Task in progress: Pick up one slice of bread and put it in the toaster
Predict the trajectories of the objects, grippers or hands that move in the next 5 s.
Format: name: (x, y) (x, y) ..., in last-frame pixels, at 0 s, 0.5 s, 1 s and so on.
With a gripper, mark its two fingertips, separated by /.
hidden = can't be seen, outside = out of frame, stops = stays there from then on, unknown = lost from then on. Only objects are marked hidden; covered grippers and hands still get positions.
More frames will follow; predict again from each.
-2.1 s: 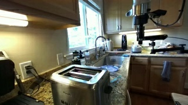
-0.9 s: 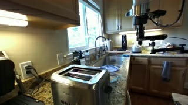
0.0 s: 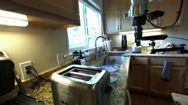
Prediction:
gripper: (136, 43)/(138, 45) (131, 44)/(132, 47) (126, 47)/(126, 50) (123, 50)/(123, 52) (119, 52)/(118, 54) (115, 54)/(113, 57) (113, 55)/(110, 58) (111, 57)/(107, 60) (111, 60)/(107, 63) (111, 63)/(107, 66) (110, 65)/(105, 69)

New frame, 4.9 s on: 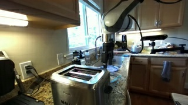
gripper: (110, 64)/(106, 68) (108, 67)/(104, 71) (109, 70)/(104, 74) (108, 72)/(104, 77) (107, 72)/(102, 77) (107, 75)/(101, 80) (106, 77)/(101, 83) (106, 74)/(100, 80) (106, 72)/(100, 77) stops

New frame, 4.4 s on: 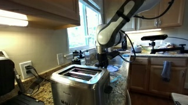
slice of bread: hidden hidden hidden hidden hidden hidden hidden hidden (102, 66) (103, 61) (104, 57)
gripper: (105, 71)/(100, 76) (105, 71)/(100, 76) (105, 72)/(100, 77) (105, 74)/(101, 78) (104, 76)/(102, 77) (103, 75)/(102, 76) (101, 71)/(101, 72) (101, 67)/(100, 68) (102, 63)/(101, 63) (103, 57)/(102, 58) (104, 53)/(103, 54)

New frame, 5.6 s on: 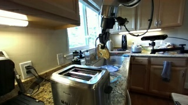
slice of bread: (103, 52) (102, 50) (100, 51) (97, 52) (95, 54) (93, 56) (89, 58) (85, 61) (83, 61) (82, 62) (81, 64)
gripper: (103, 48)/(102, 49) (102, 46)/(101, 46) (99, 46)/(98, 46) (97, 47)/(96, 48) (95, 48)/(94, 49) (92, 50)/(92, 51) (89, 54)/(88, 55) (84, 55)/(84, 56) (82, 56)/(81, 57) (82, 57)/(81, 58) (82, 59)/(81, 60)

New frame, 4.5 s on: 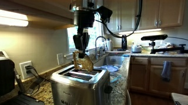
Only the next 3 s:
slice of bread: (83, 62) (82, 64) (81, 65) (80, 66) (80, 66) (79, 71) (78, 81)
gripper: (82, 57)/(81, 58) (82, 59)/(81, 60) (81, 62)/(80, 63) (79, 60)/(78, 61) (80, 60)/(79, 61) (79, 62)/(77, 63) (79, 63)/(76, 64)

